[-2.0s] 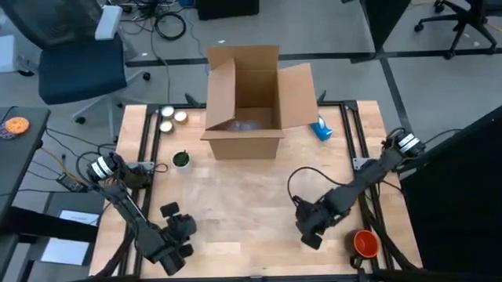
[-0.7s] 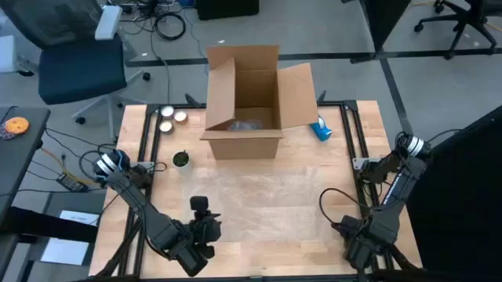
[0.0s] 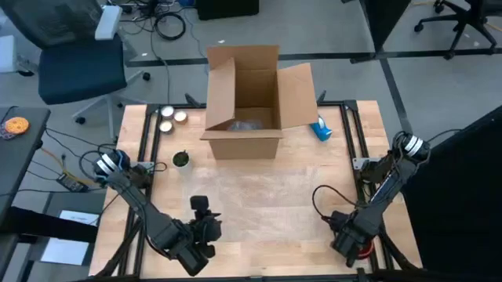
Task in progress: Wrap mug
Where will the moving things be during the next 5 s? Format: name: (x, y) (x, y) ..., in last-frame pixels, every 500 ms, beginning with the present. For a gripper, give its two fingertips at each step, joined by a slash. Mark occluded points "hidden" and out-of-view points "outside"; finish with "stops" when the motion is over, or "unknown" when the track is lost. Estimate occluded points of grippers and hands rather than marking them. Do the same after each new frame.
black mug with red interior: (360, 248) (341, 248) (265, 233) (259, 221) (253, 208) (250, 205) stops
left gripper: (221, 222)/(221, 214) (220, 221)/(220, 212) (217, 225)/(214, 217) (218, 223)/(216, 216) (219, 222)/(217, 214) (219, 222)/(217, 214) (219, 223)/(217, 215) (226, 223)/(221, 214) (233, 221)/(227, 212) (236, 217)/(231, 210) (239, 213)/(236, 207)
right gripper: (348, 245)/(354, 242) (335, 244)/(340, 240) (267, 226)/(272, 224) (262, 217)/(266, 214) (257, 207)/(261, 203) (257, 206)/(259, 198) (262, 204)/(262, 194) (285, 215)/(285, 206) (301, 226)/(302, 215) (302, 228)/(303, 218) (302, 230)/(304, 220)

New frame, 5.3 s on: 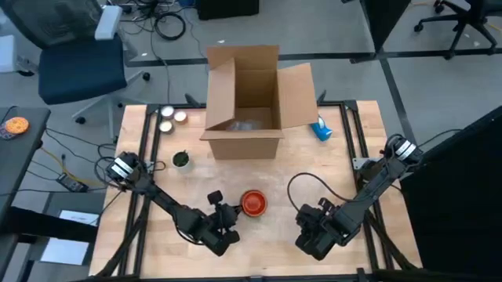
left gripper: (241, 211)/(238, 206) (250, 207)/(248, 203) (249, 202)/(247, 198) (247, 203)/(245, 199) (246, 205)/(244, 202) (246, 204)/(244, 200) (240, 213)/(239, 206) (235, 221)/(235, 212) (220, 240)/(221, 232) (227, 236)/(228, 228) (235, 232)/(235, 225)
right gripper: (303, 231)/(304, 221) (303, 242)/(304, 231) (299, 247)/(300, 238) (302, 244)/(304, 235) (307, 239)/(310, 230) (316, 236)/(318, 227) (317, 237)/(320, 229) (318, 239)/(321, 230) (315, 231)/(317, 227) (296, 222)/(297, 218) (276, 212)/(277, 209)

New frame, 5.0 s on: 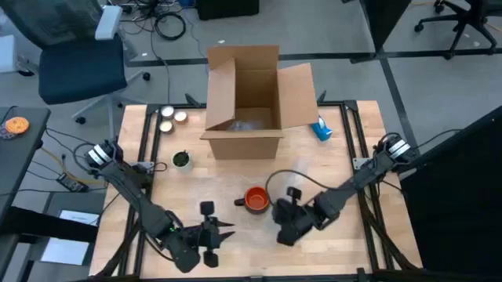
clear bubble wrap sheet: (252, 204) (237, 203) (237, 202) (238, 203) (240, 204) (241, 204) (240, 204) (239, 204) (237, 204) (234, 204) (232, 203)
left gripper: (235, 232)/(235, 225) (246, 227)/(245, 216) (250, 228)/(247, 213) (256, 226)/(252, 211) (256, 223)/(251, 209) (254, 221)/(251, 212) (249, 216)/(247, 209) (247, 215)/(245, 209) (248, 218)/(246, 216) (252, 225)/(250, 222) (250, 237)/(249, 234)
right gripper: (276, 212)/(277, 209) (258, 212)/(259, 209) (258, 210)/(259, 207) (258, 211)/(258, 208) (256, 218)/(257, 215) (259, 222)/(261, 217) (276, 208)/(279, 201) (284, 199)/(288, 190) (281, 199)/(285, 189) (269, 201)/(271, 192) (260, 203)/(264, 194)

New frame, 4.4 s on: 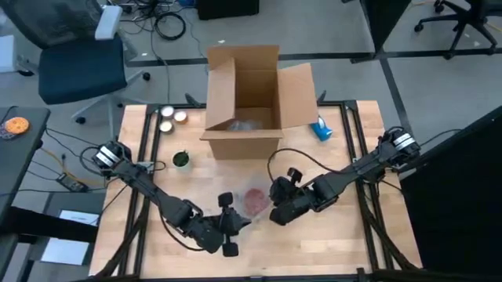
left gripper: (252, 222)/(250, 220) (250, 234)/(250, 232) (246, 233)/(244, 227) (238, 229)/(234, 221) (236, 233)/(231, 223) (234, 228)/(231, 225) (233, 218)/(231, 214) (235, 212)/(234, 209) (244, 222)/(243, 219) (249, 237)/(248, 234) (246, 247)/(245, 245)
right gripper: (271, 201)/(273, 192) (262, 202)/(265, 194) (261, 209)/(262, 201) (261, 211)/(263, 204) (261, 211)/(263, 204) (261, 212)/(264, 205) (261, 212)/(264, 205) (261, 212)/(264, 205) (275, 216)/(277, 208) (283, 215)/(286, 205) (262, 209)/(262, 202)

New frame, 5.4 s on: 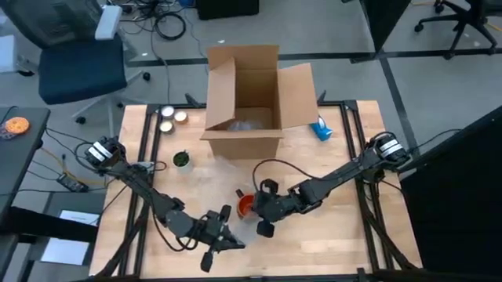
left gripper: (246, 248)/(245, 245) (244, 248)/(243, 246) (241, 236)/(240, 233) (232, 213)/(231, 211) (226, 215)/(225, 212) (219, 216)/(219, 214) (214, 220)/(213, 217) (214, 229)/(213, 226) (214, 237)/(213, 235) (216, 240)/(215, 238) (220, 235)/(219, 232)
right gripper: (250, 210)/(252, 203) (242, 213)/(243, 207) (256, 217)/(258, 213) (271, 232)/(273, 228) (266, 221)/(267, 217) (260, 211)/(262, 207) (255, 202)/(256, 198) (249, 204)/(251, 200) (243, 206)/(245, 201) (239, 207)/(241, 202) (237, 206)/(239, 202)

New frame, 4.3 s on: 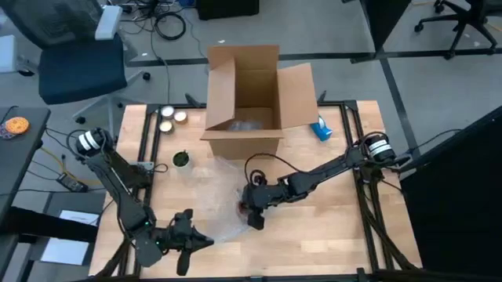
left gripper: (214, 243)/(213, 240) (218, 237)/(218, 235) (223, 231)/(222, 229) (226, 226)/(226, 223) (229, 223)/(228, 220) (232, 220)/(231, 218) (235, 212)/(235, 210) (239, 204)/(238, 201) (239, 201)/(238, 198) (244, 197)/(243, 194) (247, 190)/(246, 188)
right gripper: (240, 207)/(242, 202) (238, 206)/(240, 202) (236, 206)/(238, 203) (234, 206)/(236, 203) (235, 209)/(236, 206) (235, 212)/(237, 209) (238, 211)/(240, 208) (242, 211)/(243, 207) (244, 215)/(244, 211) (246, 218)/(247, 215) (242, 215)/(243, 212)

